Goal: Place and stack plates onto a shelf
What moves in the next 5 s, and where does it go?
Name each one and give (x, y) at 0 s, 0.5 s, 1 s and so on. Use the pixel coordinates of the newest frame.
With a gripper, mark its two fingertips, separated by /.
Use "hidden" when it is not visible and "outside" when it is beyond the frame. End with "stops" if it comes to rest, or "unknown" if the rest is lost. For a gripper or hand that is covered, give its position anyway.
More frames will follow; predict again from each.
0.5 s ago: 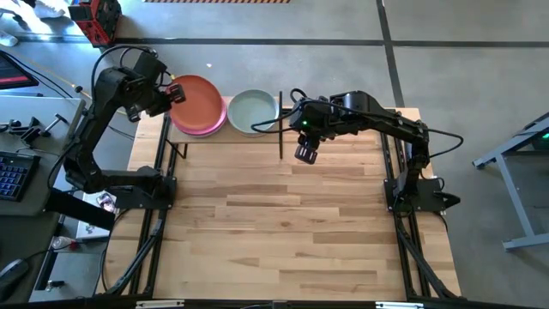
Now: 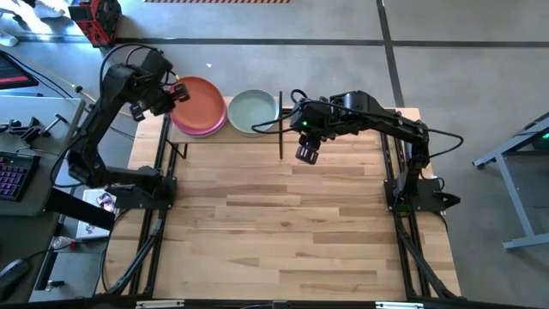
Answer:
robot's left gripper: (170, 111)/(171, 111) (174, 112)/(175, 112) (173, 115)/(178, 113) (171, 119)/(177, 118) (185, 112)/(190, 113) (200, 127)/(202, 131) (203, 147)/(203, 152) (216, 160)/(217, 164) stops
robot's right gripper: (301, 139)/(304, 130) (301, 139)/(304, 130) (300, 139)/(304, 131) (300, 139)/(304, 131) (291, 136)/(295, 128) (283, 131)/(288, 124) (264, 158)/(268, 151) (261, 169)/(265, 162) (260, 164)/(264, 158) (287, 151)/(289, 144) (323, 159)/(326, 152)

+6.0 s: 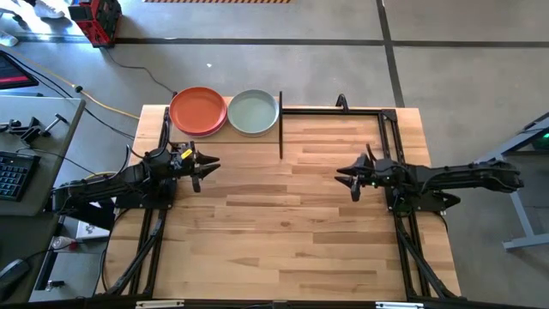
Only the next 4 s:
robot's left gripper: (220, 161)/(221, 166) (220, 162)/(220, 166) (217, 176)/(215, 181) (215, 188)/(212, 194) stops
robot's right gripper: (334, 176)/(336, 171) (336, 178)/(338, 172) (336, 178)/(339, 172) (340, 169)/(341, 163) (346, 164)/(346, 158) stops

